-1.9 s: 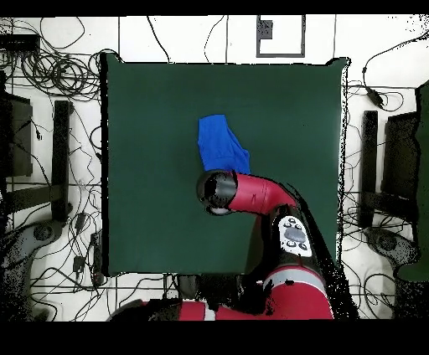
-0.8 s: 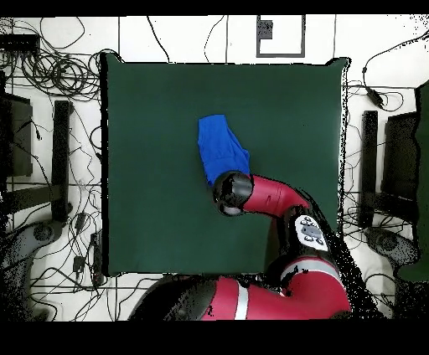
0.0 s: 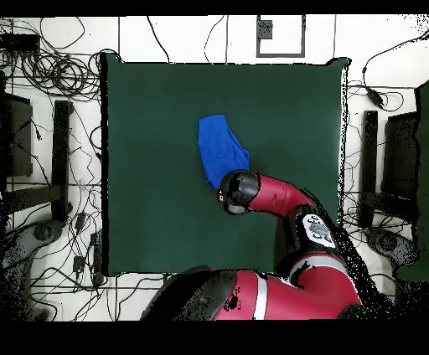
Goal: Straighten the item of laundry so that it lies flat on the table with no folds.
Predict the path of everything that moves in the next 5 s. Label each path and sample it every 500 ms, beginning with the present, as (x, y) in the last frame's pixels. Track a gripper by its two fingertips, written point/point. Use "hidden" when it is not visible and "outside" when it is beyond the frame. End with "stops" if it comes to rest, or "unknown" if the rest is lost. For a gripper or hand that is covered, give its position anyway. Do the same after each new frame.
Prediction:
gripper: (226, 196)/(238, 198) (226, 196)/(238, 198) (226, 196)/(238, 198) (226, 196)/(238, 198) (226, 196)/(238, 198) (228, 196)/(232, 196) (228, 195)/(228, 195) (229, 196)/(229, 196) (229, 198)/(229, 198) (222, 188)/(222, 188) (212, 179)/(212, 179)

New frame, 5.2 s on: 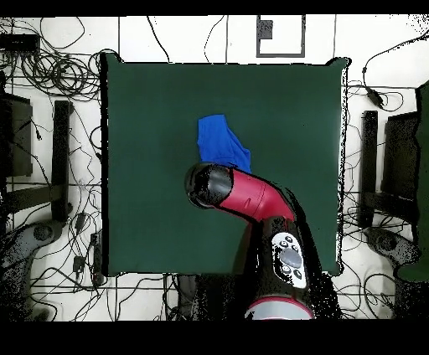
gripper: (211, 179)/(211, 179) (209, 177)/(222, 182) (213, 176)/(225, 180) (226, 170)/(238, 175) (233, 166)/(244, 171) (229, 170)/(240, 176) (224, 171)/(236, 176) (229, 171)/(229, 171) (228, 171)/(228, 171) (222, 162)/(222, 162) (205, 154)/(205, 154)

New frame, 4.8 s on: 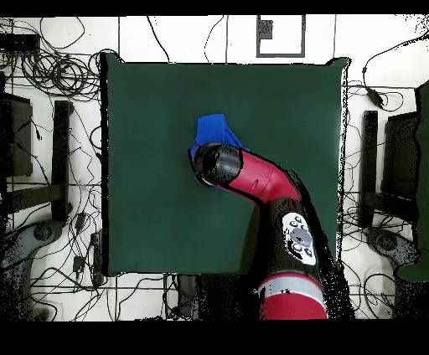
blue shirt: (220, 158) (216, 158) (215, 159) (212, 160) (206, 165) (200, 169) (199, 169) (195, 171) (189, 174) (184, 177) (184, 177)
gripper: (212, 156)/(212, 156) (198, 154)/(198, 154) (196, 157)/(196, 157) (196, 165)/(196, 165) (176, 173)/(176, 173) (163, 178)/(163, 178) (166, 173)/(166, 173) (164, 172)/(164, 172) (146, 178)/(146, 178) (140, 182)/(140, 182) (140, 183)/(140, 183)

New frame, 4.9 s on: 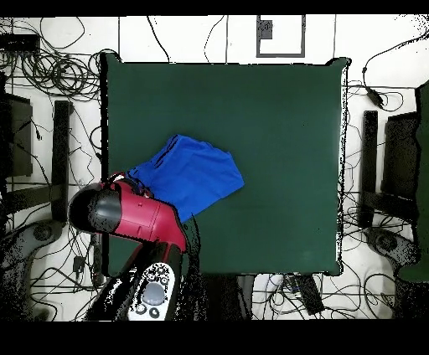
blue shirt: (184, 177) (183, 177) (180, 176) (176, 174) stops
gripper: (140, 183)/(140, 183) (140, 182)/(140, 182) (135, 178)/(135, 178) (129, 172)/(129, 172) (131, 169)/(131, 169) (134, 172)/(134, 172) (134, 175)/(134, 175) (126, 172)/(136, 182) (125, 171)/(135, 181) (136, 165)/(146, 177) (162, 160)/(170, 172)

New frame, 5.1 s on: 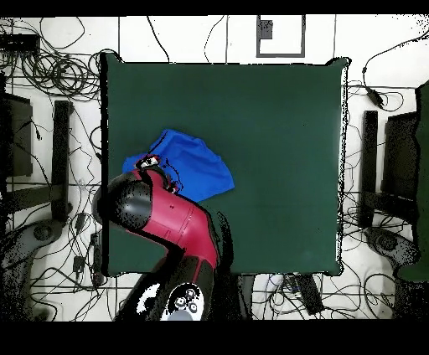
gripper: (167, 159)/(175, 172) (172, 161)/(180, 174) (178, 167)/(185, 179) (180, 170)/(187, 181) (183, 174)/(190, 185) (190, 180)/(196, 191) (188, 182)/(195, 192) (186, 181)/(192, 192) (185, 180)/(192, 190) stops

